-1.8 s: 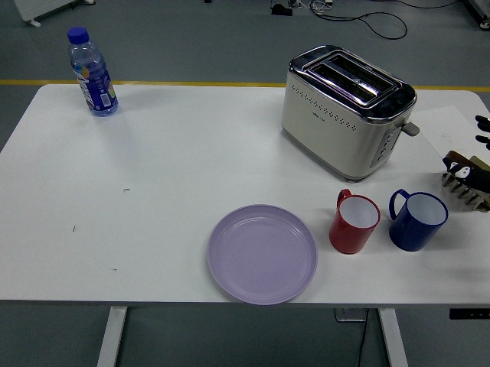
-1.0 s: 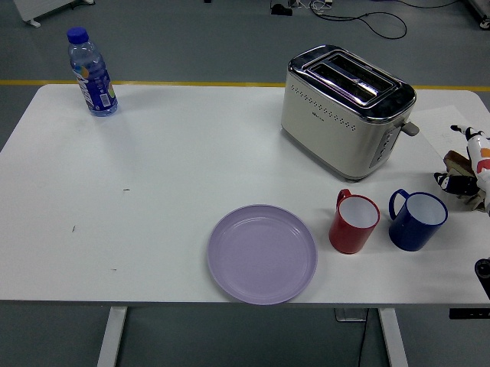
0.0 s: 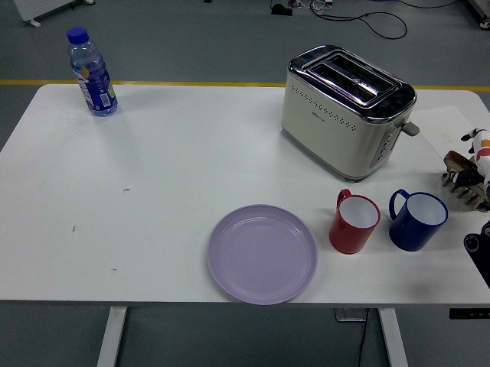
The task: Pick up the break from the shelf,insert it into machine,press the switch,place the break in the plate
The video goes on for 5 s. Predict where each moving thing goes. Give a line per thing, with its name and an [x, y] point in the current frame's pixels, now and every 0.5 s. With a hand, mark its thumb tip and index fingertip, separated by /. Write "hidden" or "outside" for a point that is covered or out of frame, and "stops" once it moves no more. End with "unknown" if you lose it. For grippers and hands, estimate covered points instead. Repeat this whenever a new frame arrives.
slice of bread: [465, 177] [465, 177] [469, 170] [477, 151] [477, 100] [451, 43] [400, 26] [367, 39] [361, 53] [361, 60] [344, 80]
five-fingered robot hand: [451, 174]/[462, 139] [455, 174]/[462, 149] [465, 164]/[471, 146] [480, 136]/[484, 124] [488, 78]/[488, 67] [463, 19]/[468, 15] [408, 2]/[414, 0] [370, 16]/[376, 5] [363, 32]/[367, 12] [363, 40]/[366, 18] [354, 49]/[360, 8]

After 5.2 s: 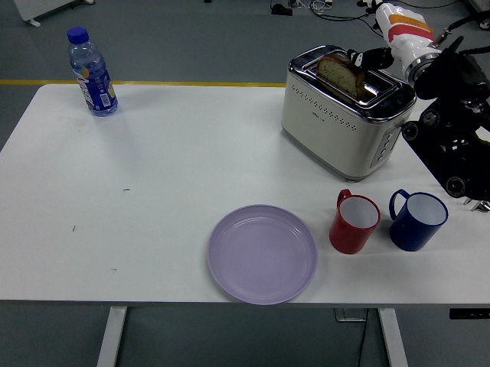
slice of bread: [337, 87] [337, 87] [337, 87] [337, 87] [337, 87] [337, 89] [335, 96] [335, 102] [335, 100] [335, 86] [335, 86]
grey toaster lever: [410, 129] [410, 129] [410, 129] [410, 129] [410, 129] [410, 131] [406, 138] [402, 146] [403, 145] [410, 129] [410, 129]
five-fingered robot hand: [350, 52]/[358, 4] [374, 31]/[392, 0] [439, 50]/[456, 10] [446, 106]/[440, 89] [422, 133]/[415, 120] [418, 139]/[409, 127] [415, 149]/[407, 136] [412, 157]/[404, 145] [419, 156]/[412, 144] [447, 133]/[442, 122] [452, 108]/[455, 90]

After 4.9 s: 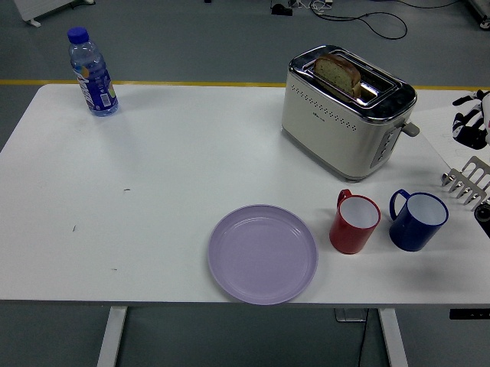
slice of bread: [335, 86] [335, 86] [335, 86] [335, 86] [335, 86] [335, 86] [335, 86] [337, 84] [337, 83] [334, 71] [328, 31]
five-fingered robot hand: [459, 116]/[454, 103] [425, 77]/[458, 36] [371, 56]/[393, 14] [334, 60]/[348, 23] [321, 71]/[333, 40] [327, 72]/[339, 46] [330, 72]/[341, 50] [334, 72]/[344, 51] [336, 69]/[342, 50] [331, 55]/[335, 37] [329, 10]/[332, 6]

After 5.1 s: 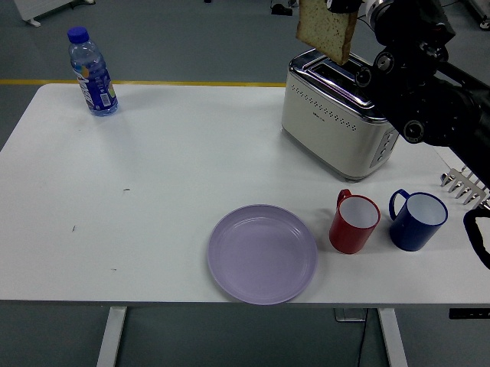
slice of bread: [327, 22] [314, 0] [274, 68] [260, 180] [260, 234] [249, 239] [245, 245] [245, 243] [252, 234] [255, 232] [256, 231]
five-fingered robot hand: [328, 0]/[332, 0] [329, 0]/[337, 0] [297, 34]/[308, 17] [277, 148]/[286, 132] [273, 203]/[280, 187] [262, 208]/[269, 193] [256, 214]/[262, 198] [253, 213]/[257, 195] [256, 206]/[257, 186] [254, 201]/[250, 178] [252, 175]/[246, 140]

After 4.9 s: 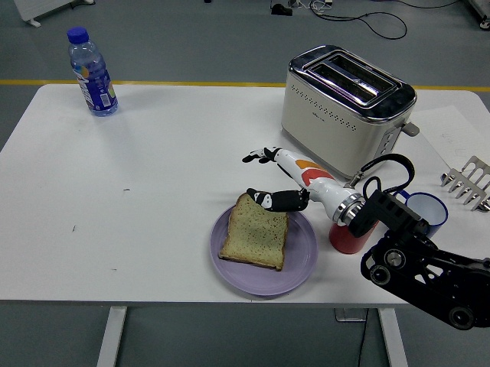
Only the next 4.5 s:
five-fingered robot hand: [250, 191]/[244, 160] [260, 111]/[255, 63] [388, 27]/[393, 8] outside outside outside outside outside outside outside

